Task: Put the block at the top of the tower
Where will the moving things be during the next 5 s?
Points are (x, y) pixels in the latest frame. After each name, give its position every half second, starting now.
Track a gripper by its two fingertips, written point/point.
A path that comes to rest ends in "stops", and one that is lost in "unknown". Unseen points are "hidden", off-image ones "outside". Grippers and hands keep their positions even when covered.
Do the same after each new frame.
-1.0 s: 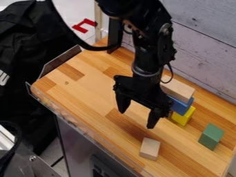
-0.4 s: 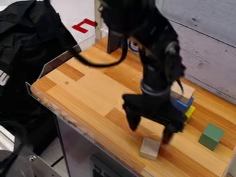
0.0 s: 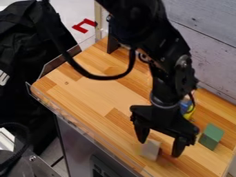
small square wooden block: (150, 149) (150, 149) (150, 149) (152, 149) (156, 141) (158, 122) (182, 87) (178, 84) (173, 81) (174, 81) (176, 82)
black robot gripper: (142, 143)/(175, 157) (141, 144)/(174, 157) (139, 146)/(173, 158) (138, 152)/(169, 161) (143, 144)/(169, 150) (144, 124)/(169, 131) (168, 91)/(192, 101) (166, 86)/(188, 96) (162, 82)/(183, 91) (163, 83)/(184, 91) (163, 83)/(186, 92)

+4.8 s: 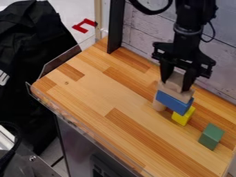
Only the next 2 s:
black robot gripper: (164, 83)/(185, 91) (161, 82)/(189, 93) (160, 73)/(191, 85) (153, 79)/(185, 92) (145, 86)/(180, 99)

